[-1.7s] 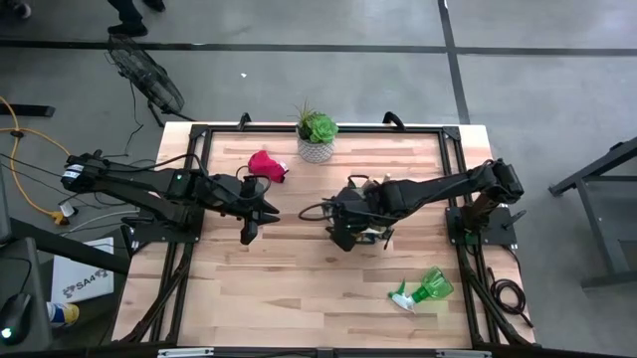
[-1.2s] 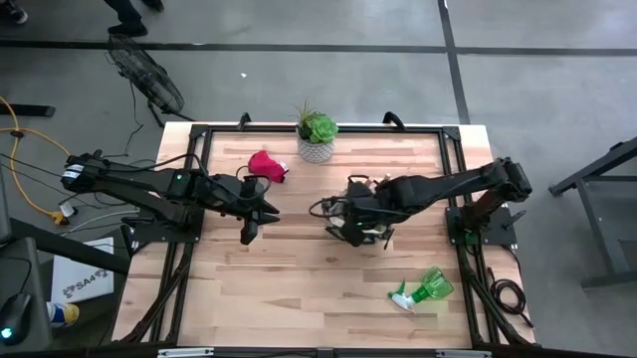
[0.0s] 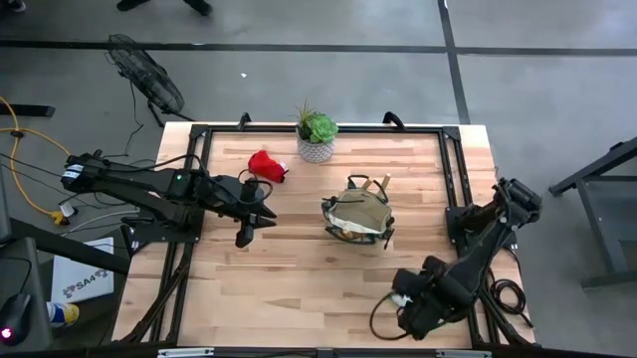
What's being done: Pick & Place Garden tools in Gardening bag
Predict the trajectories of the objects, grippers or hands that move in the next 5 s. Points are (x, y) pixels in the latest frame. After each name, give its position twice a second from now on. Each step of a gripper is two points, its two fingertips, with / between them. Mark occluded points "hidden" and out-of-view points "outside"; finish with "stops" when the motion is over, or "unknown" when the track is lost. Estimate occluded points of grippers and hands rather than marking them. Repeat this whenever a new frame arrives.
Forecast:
green spray bottle: (425, 289) (425, 289) (425, 289) (425, 289) (425, 289) (421, 290) (417, 294) (403, 278) (387, 237) (396, 218) (393, 220)
robot's left gripper: (276, 218)/(276, 225) (275, 221)/(275, 228) (274, 221)/(274, 228) (274, 221)/(273, 228) (274, 221)/(273, 228) (274, 221)/(274, 227) (276, 214)/(276, 221) (279, 206)/(280, 212) (279, 201)/(281, 207) stops
robot's right gripper: (412, 302)/(418, 289) (420, 311)/(419, 287) (421, 311)/(415, 289) (425, 304)/(416, 283) (420, 302)/(412, 284) (415, 300)/(412, 291) (402, 301)/(402, 292) (384, 282)/(385, 274) (362, 238)/(363, 230) (368, 215)/(370, 210) (371, 219)/(374, 213)

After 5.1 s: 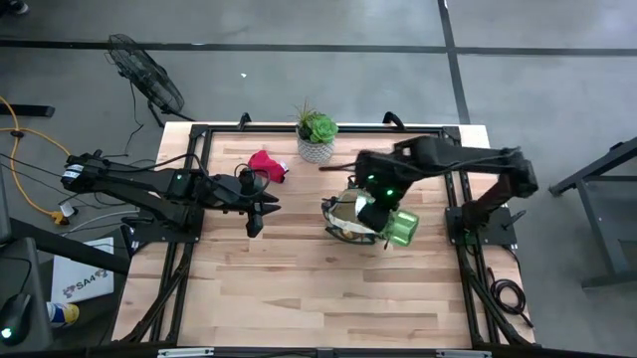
green spray bottle: (391, 221) (386, 229) (381, 225) (376, 218) (370, 210) stops
robot's right gripper: (368, 224)/(372, 219) (364, 242)/(368, 237) (347, 224)/(350, 221) (341, 231)/(345, 228) (350, 218)/(354, 214) (350, 211)/(354, 206) (349, 210)/(353, 205) (350, 214)/(354, 209) (349, 215)/(354, 208) (352, 214)/(356, 207) (347, 207)/(351, 199)

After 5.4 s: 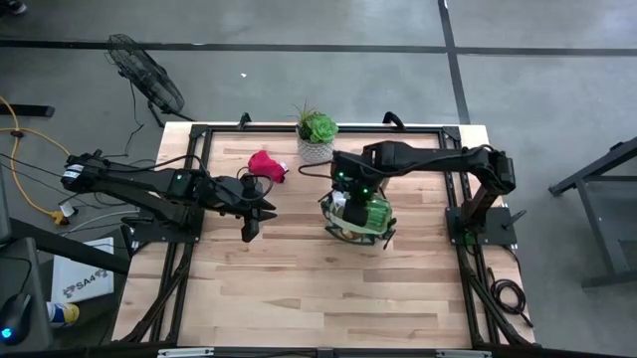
robot's left gripper: (276, 209)/(277, 216) (276, 209)/(277, 216) (276, 209)/(277, 216) (276, 209)/(277, 216) (276, 209)/(277, 216) (276, 209)/(277, 216) (276, 209)/(277, 215) (276, 208)/(277, 215) (276, 207)/(277, 213) (273, 187)/(276, 193) (267, 170)/(273, 183)
robot's right gripper: (348, 212)/(351, 204) (356, 212)/(358, 203) (355, 219)/(359, 203) (365, 206)/(369, 197) (371, 207)/(371, 207) (375, 212)/(375, 211) (353, 210)/(353, 210) (345, 211)/(346, 211) (348, 210)/(349, 210) (350, 204)/(350, 204) (365, 195)/(370, 189)

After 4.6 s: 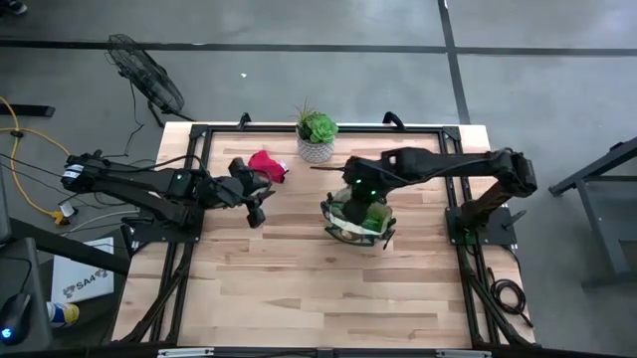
red gardening gloves: (267, 167) (267, 167) (267, 167) (267, 168) (268, 169) (287, 167) (315, 170) (341, 181) (361, 193) (366, 199) (367, 204)
robot's left gripper: (273, 185)/(275, 192) (264, 166)/(272, 180) (253, 161)/(265, 169) (254, 166)/(266, 171) (259, 172)/(259, 172) (274, 174)/(274, 175) (306, 172)/(306, 172) (336, 186)/(336, 186) (352, 200)/(352, 200) (356, 203)/(356, 203) (357, 205)/(359, 208)
robot's right gripper: (352, 202)/(352, 201) (372, 195)/(377, 187) (393, 184)/(403, 175) (394, 181)/(404, 171) (394, 180)/(404, 171) (393, 180)/(404, 171) (391, 179)/(401, 170) (391, 176)/(402, 167) (388, 175)/(398, 166) (374, 176)/(383, 167) (368, 188)/(376, 178)

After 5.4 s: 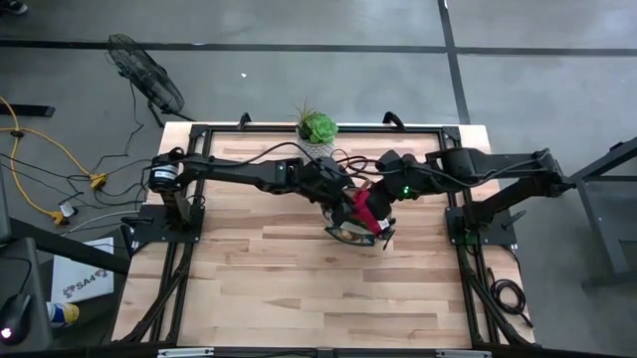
robot's left gripper: (355, 204)/(359, 211) (334, 187)/(339, 195) (329, 182)/(333, 191) (328, 184)/(333, 192) (328, 184)/(332, 193) (328, 184)/(333, 192) (328, 184)/(333, 192) (328, 184)/(333, 192) (326, 183)/(331, 191) (305, 170)/(310, 180) (290, 174)/(295, 185)
robot's right gripper: (368, 191)/(370, 189) (373, 216)/(373, 215) (371, 216)/(371, 216) (367, 226)/(367, 226) (369, 209)/(369, 209) (366, 204)/(366, 204) (360, 211)/(360, 211) (362, 205)/(362, 205) (367, 206)/(367, 206) (391, 196)/(391, 196) (419, 179)/(419, 179)

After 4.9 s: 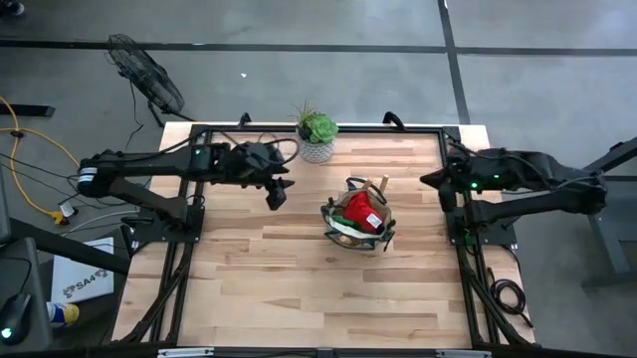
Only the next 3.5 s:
robot's left gripper: (290, 170)/(295, 181) (286, 182)/(289, 191) (265, 182)/(266, 190) (251, 179)/(251, 187) (248, 177)/(248, 184) (250, 185)/(251, 192) (252, 189)/(252, 196) (252, 193)/(252, 203)
robot's right gripper: (418, 181)/(418, 181) (412, 186)/(412, 186) (418, 182)/(418, 182) (417, 181)/(417, 181) (409, 188)/(409, 188) (402, 195)/(402, 195) stops

